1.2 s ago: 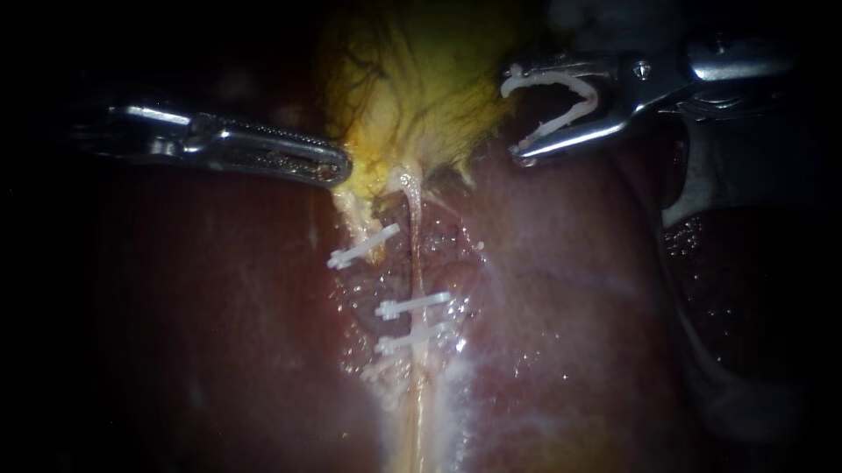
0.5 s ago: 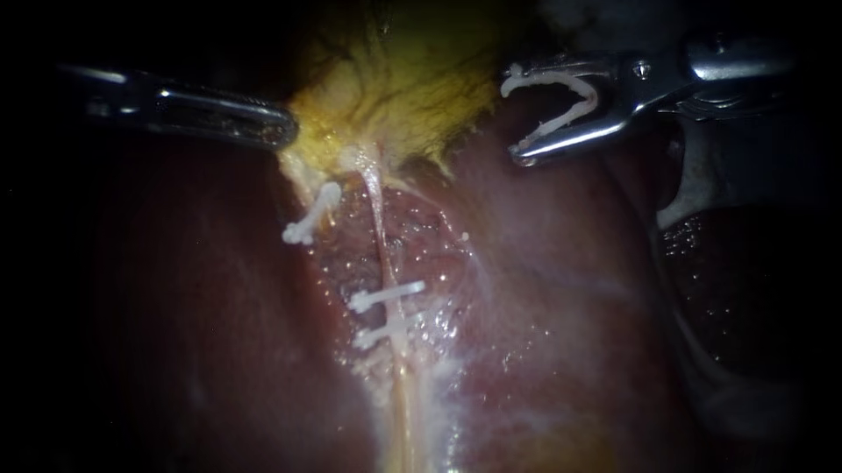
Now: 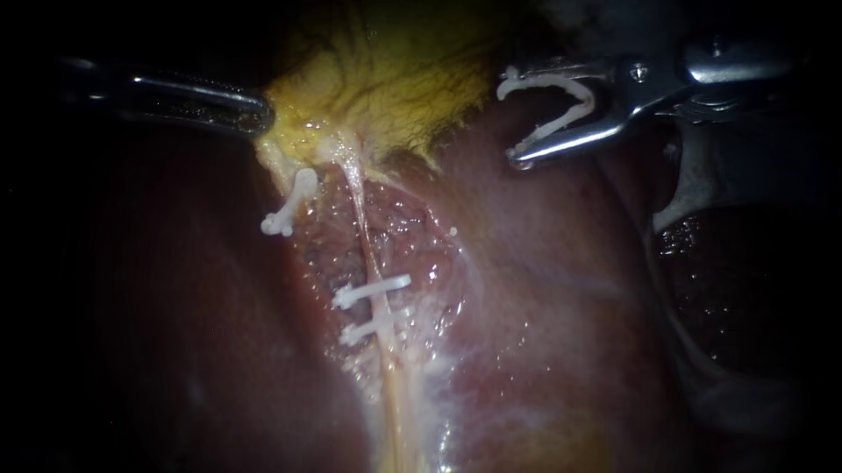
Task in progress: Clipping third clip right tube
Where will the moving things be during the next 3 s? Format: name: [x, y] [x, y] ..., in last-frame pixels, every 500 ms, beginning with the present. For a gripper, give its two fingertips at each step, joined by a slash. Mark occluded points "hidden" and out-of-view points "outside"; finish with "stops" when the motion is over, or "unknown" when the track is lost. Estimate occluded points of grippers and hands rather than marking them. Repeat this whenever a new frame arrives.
white surgical clip: [546, 112] [496, 172] [446, 232] [414, 245] [392, 227] [374, 235] [360, 245]
right gripper: [503, 75]/[510, 163] [453, 139]/[461, 220] [404, 203]/[412, 278] [371, 222]/[380, 287] [349, 210]/[359, 265] [329, 219]/[339, 273] [314, 237]/[325, 273]

